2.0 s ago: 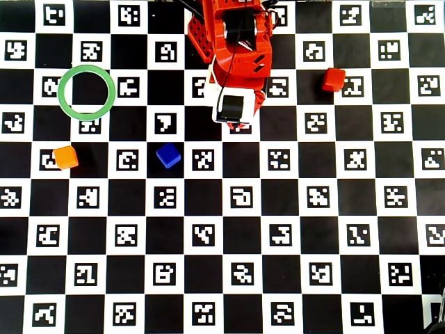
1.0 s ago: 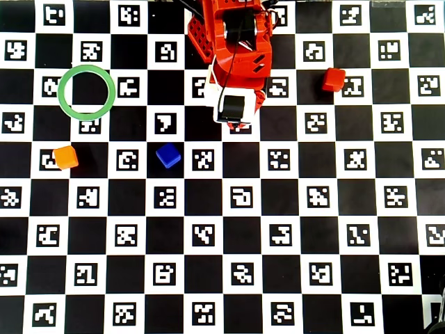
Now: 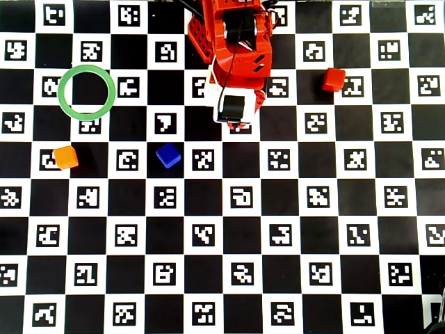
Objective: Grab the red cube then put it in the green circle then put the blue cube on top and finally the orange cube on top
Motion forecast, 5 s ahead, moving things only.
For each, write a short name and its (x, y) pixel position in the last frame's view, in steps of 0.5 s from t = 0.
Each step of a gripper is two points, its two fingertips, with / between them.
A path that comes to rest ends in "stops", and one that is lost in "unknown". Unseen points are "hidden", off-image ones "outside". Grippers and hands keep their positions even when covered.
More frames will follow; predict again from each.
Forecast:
red robot gripper: (235, 128)/(241, 128) (235, 128)/(241, 128) (235, 128)/(241, 128) (236, 128)/(242, 128) (241, 124)/(247, 125) (269, 110)/(282, 117) (317, 91)/(339, 106) (348, 72)/(383, 89) (343, 73)/(383, 90) (331, 76)/(374, 92) (325, 75)/(368, 91)

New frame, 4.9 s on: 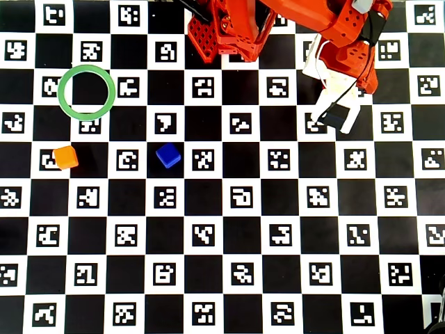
red cube: (334, 80) (334, 80) (334, 80) (333, 80) hidden hidden hidden hidden hidden (66, 86) (81, 88)
red robot gripper: (325, 74)/(369, 90) (325, 77)/(364, 93) (324, 77)/(355, 89) (324, 76)/(346, 85) (300, 93)/(318, 102) (261, 120)/(278, 134) (191, 121)/(206, 138) (102, 104)/(113, 125) (76, 89)/(83, 111) (59, 77)/(64, 99) (74, 79)/(79, 101)

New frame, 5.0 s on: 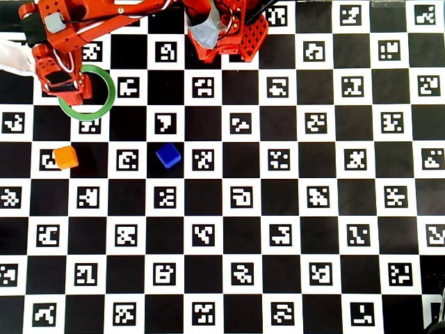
red robot gripper: (74, 79)/(79, 101) (79, 81)/(83, 103) (79, 81)/(83, 103) (79, 80)/(83, 102) (79, 79)/(85, 105) (74, 78)/(81, 109) (73, 88)/(82, 120) (102, 112)/(109, 143) (150, 135)/(139, 165) (175, 142)/(158, 172) (174, 144)/(156, 171)

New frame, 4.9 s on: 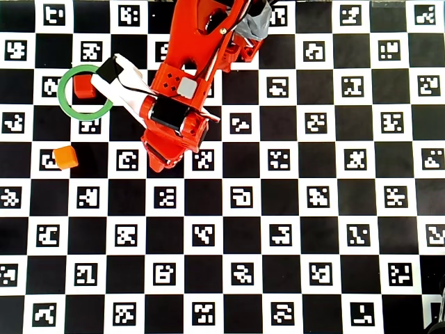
blue cube: hidden (168, 155) (167, 156) (167, 156) (168, 154) (149, 151) (98, 125) (82, 92) (80, 79) (86, 78) (87, 79)
red robot gripper: (175, 144)/(157, 171) (171, 143)/(151, 171) (171, 145)/(150, 172) (170, 145)/(151, 171) (171, 145)/(158, 165) (153, 141)/(140, 162) (95, 115)/(90, 138) (78, 83)/(79, 105) (74, 70)/(79, 91) (79, 69)/(84, 91) (81, 70)/(85, 91)

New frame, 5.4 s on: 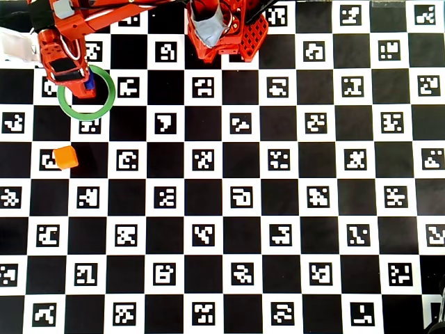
red robot gripper: (77, 71)/(82, 93) (77, 71)/(81, 93) (77, 72)/(81, 93) (77, 71)/(83, 98) (79, 70)/(88, 103) (73, 70)/(80, 105) (63, 78)/(66, 118) (57, 100)/(58, 141) (64, 129)/(73, 168) (63, 140)/(76, 178) (60, 146)/(74, 183)

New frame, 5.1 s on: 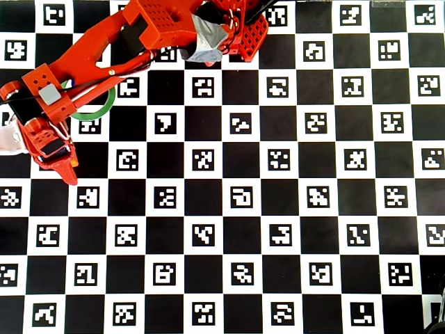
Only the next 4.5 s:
red robot gripper: (59, 147)/(74, 184) (59, 148)/(74, 186) (59, 150)/(74, 189) (60, 150)/(75, 184) (63, 147)/(76, 177) (65, 144)/(77, 169) (68, 140)/(78, 161) (68, 122)/(76, 142) (67, 100)/(72, 121) (67, 80)/(72, 101)

